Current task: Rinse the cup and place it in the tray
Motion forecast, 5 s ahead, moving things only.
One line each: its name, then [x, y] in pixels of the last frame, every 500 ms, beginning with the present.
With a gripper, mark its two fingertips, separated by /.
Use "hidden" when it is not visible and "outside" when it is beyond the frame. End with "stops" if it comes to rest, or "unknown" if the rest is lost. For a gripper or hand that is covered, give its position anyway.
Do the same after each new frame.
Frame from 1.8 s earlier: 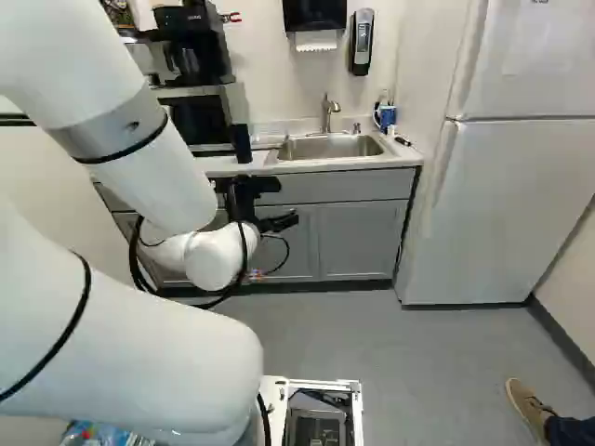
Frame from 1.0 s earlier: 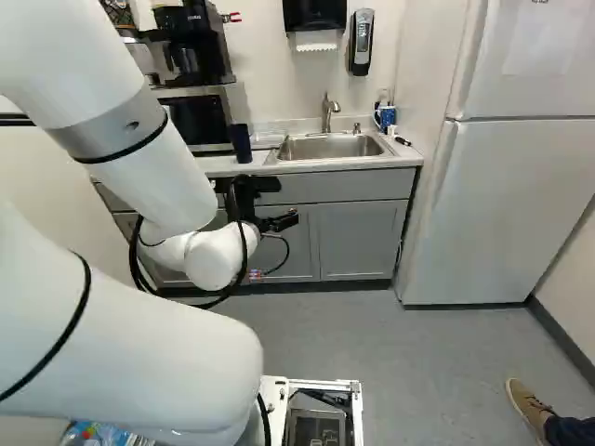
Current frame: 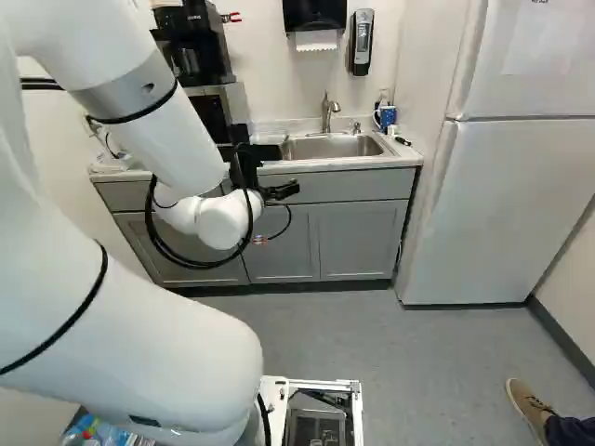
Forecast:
black robot gripper: [297, 183]/[258, 185] [297, 171]/[260, 173] [297, 159]/[261, 161] [298, 150]/[262, 151] [298, 142]/[263, 144] [298, 137]/[264, 138] [298, 133]/[264, 134] [300, 129]/[265, 130] [304, 123]/[268, 124] [309, 122]/[272, 122] [311, 116]/[273, 117]

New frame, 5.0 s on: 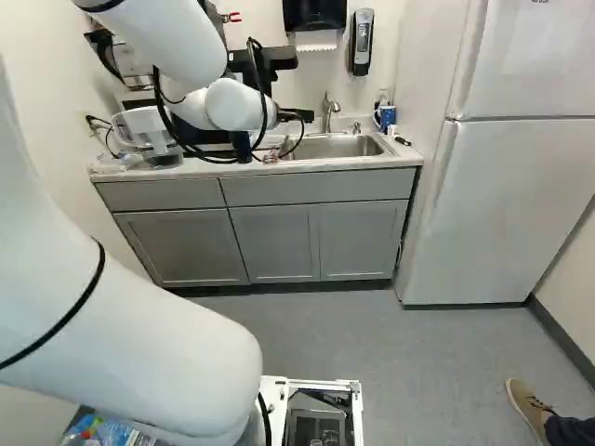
dark blue cup: [241, 143] [241, 143] [241, 143] [238, 144] [235, 144] [231, 146] [215, 149] [198, 152] [187, 156] stops
metal faucet handle: [325, 97] [325, 97] [325, 97] [324, 97] [322, 97] [319, 98] [312, 98] [303, 99] [301, 100] [308, 101] [317, 102]
black robot gripper: [311, 116]/[273, 117] [311, 103]/[273, 104] [311, 92]/[273, 93] stops

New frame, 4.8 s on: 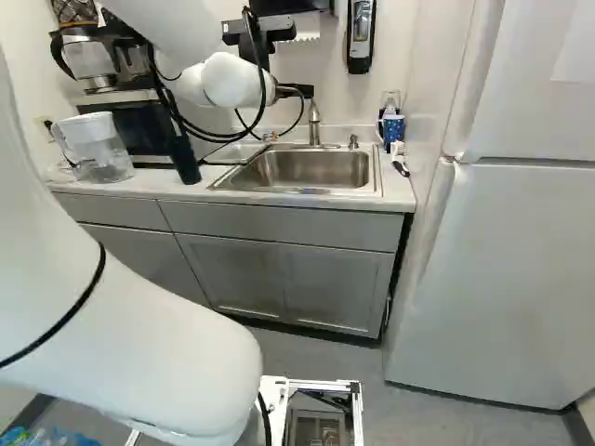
dark blue cup: [185, 160] [191, 160] [196, 160] [202, 160] [206, 160] stops
metal faucet handle: [312, 102] [324, 103] [335, 103] [347, 104] [353, 105] [359, 105] stops
black robot gripper: [311, 91]/[273, 92] [311, 91]/[273, 92] [311, 91]/[273, 92] [311, 91]/[273, 92] [311, 91]/[273, 92] [311, 91]/[273, 92] [313, 91]/[277, 92] [322, 93]/[287, 93] [332, 98]/[300, 97] [342, 102]/[312, 100] [352, 105]/[323, 102]

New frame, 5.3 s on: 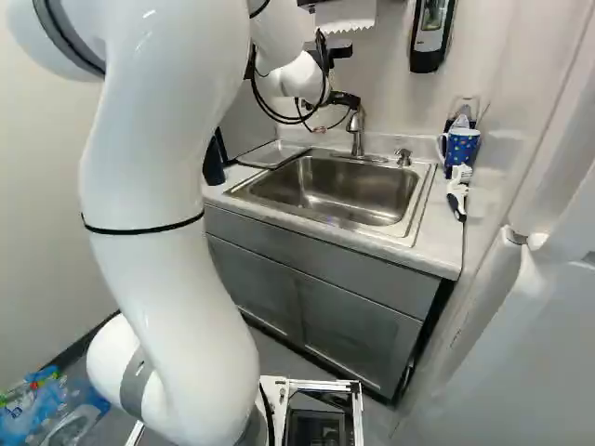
black robot gripper: [357, 104]/[328, 101] [359, 103]/[331, 100] [360, 99]/[332, 96] [361, 93]/[333, 92] [356, 95]/[327, 93] [347, 100]/[317, 99] [337, 106]/[306, 104] [332, 121]/[300, 117] [330, 140]/[296, 136] [340, 156]/[305, 150] [344, 159]/[308, 153]

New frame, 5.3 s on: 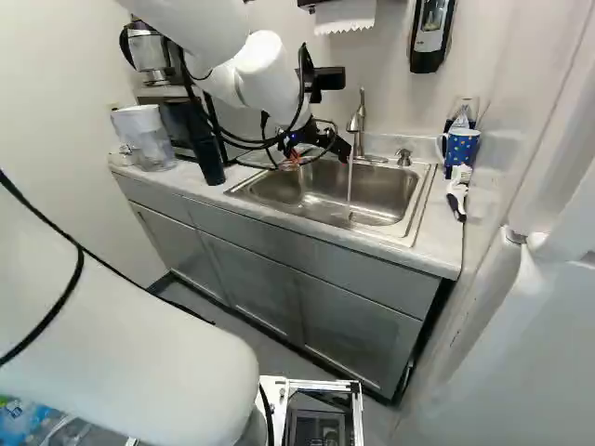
black robot gripper: [345, 160]/[309, 153] [329, 159]/[292, 153] [312, 158]/[276, 153] [296, 158]/[260, 153] [280, 158]/[243, 154] [263, 159]/[228, 155] [248, 159]/[213, 155] [235, 158]/[202, 155] [232, 157]/[198, 154] [233, 159]/[200, 157] [233, 160]/[201, 159]

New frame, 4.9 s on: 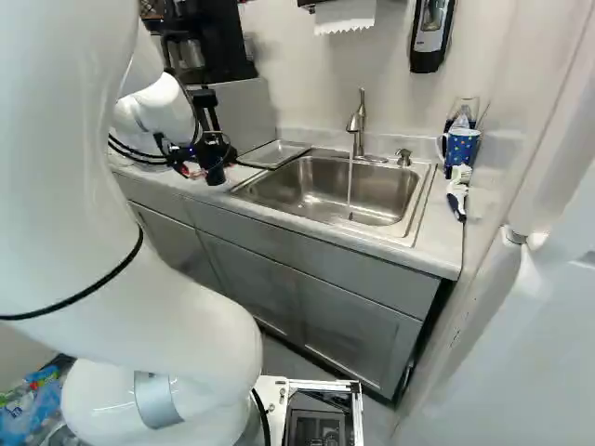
dark blue cup: [210, 161] [210, 161] [210, 161] [210, 161] [210, 161] [210, 161] [210, 161] [210, 161] [211, 157] [213, 148] [224, 141]
black robot gripper: [233, 161]/[201, 159] [234, 159]/[202, 158] [234, 158]/[202, 157] [234, 157]/[202, 157] [233, 157]/[201, 157] [233, 156]/[201, 157] [232, 156]/[201, 157] [228, 157]/[201, 158] [226, 154]/[201, 155] [228, 143]/[203, 144] [237, 133]/[212, 134]

